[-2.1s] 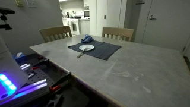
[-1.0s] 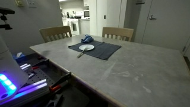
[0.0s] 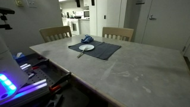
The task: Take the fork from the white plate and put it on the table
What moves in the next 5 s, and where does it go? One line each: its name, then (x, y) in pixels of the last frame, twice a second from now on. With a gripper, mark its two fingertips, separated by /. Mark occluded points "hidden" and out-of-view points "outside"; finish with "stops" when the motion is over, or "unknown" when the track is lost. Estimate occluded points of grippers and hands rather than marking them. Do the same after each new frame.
gripper: (94, 6)/(81, 7) (89, 20)/(78, 19) (91, 32)/(80, 29) (91, 32)/(80, 29) (91, 36)/(81, 33) (91, 45)/(81, 42) (91, 51)/(82, 47) (91, 52)/(82, 49) (91, 50)/(82, 48) (91, 48)/(82, 47) (91, 49)/(82, 49)

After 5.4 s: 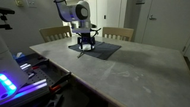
gripper: (92, 49)/(82, 49) (91, 50)/(82, 49) (91, 51)/(81, 50) (90, 51)/(81, 50) (88, 52)/(79, 51) (88, 51)/(78, 50) (88, 51)/(78, 49) (87, 52)/(78, 51) (86, 53)/(79, 52) (84, 53)/(81, 53) (83, 53)/(82, 53)

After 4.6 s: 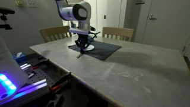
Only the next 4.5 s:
silver fork: (83, 52) (83, 52) (85, 49) (87, 47) (92, 48) (95, 49) (96, 51) stops
gripper: (83, 53)/(82, 53) (83, 53)/(82, 53) (84, 50)/(83, 50) (90, 46)/(89, 46) (96, 47)/(95, 46) (97, 51)/(96, 50) (97, 52)/(96, 52) (97, 52)/(96, 52) (97, 52)/(96, 52) (97, 51)/(92, 50)

